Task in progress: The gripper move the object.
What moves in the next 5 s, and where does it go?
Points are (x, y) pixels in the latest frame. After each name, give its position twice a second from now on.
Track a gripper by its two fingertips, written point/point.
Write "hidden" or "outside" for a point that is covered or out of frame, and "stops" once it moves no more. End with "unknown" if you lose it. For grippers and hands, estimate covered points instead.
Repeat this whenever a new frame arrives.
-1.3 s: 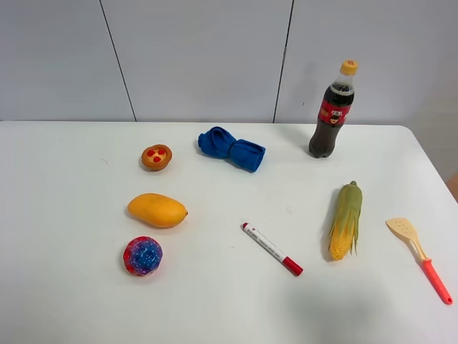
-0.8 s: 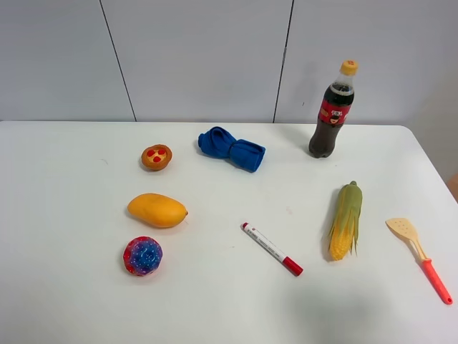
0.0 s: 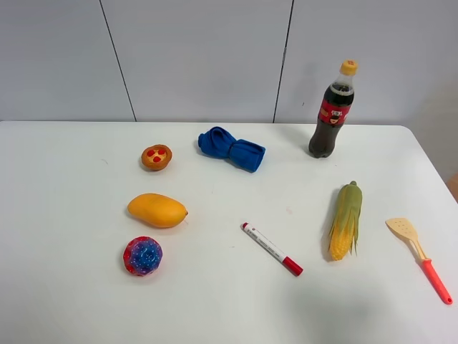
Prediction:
corn cob with green husk: (346, 221) (346, 221) (346, 221) (346, 221) (346, 221) (346, 221) (346, 221) (346, 221) (341, 215) (316, 186) (270, 158)
black robot gripper: outside (403, 189)/(457, 212) (384, 188)/(437, 210) (352, 185)/(400, 207) (328, 187)/(375, 208) (325, 198)/(374, 219) (323, 211)/(371, 229) (331, 215)/(359, 226) (328, 210)/(351, 217) (303, 183)/(326, 186) (258, 159)/(279, 155)

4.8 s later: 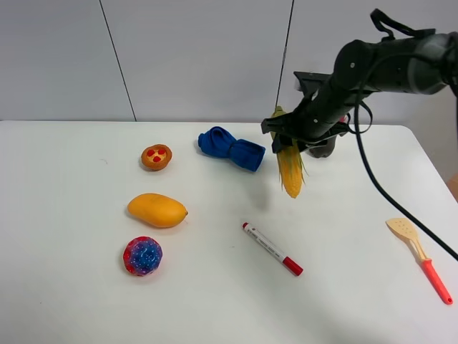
corn cob with green husk: (288, 152) (245, 167) (240, 176) (232, 185) stops
black robot gripper: (275, 152)/(298, 151) (233, 169)/(252, 162) (228, 180)/(247, 172) (217, 184)/(245, 173) (204, 185)/(241, 172) (208, 143)/(251, 132) (252, 37)/(306, 33) outside outside outside outside

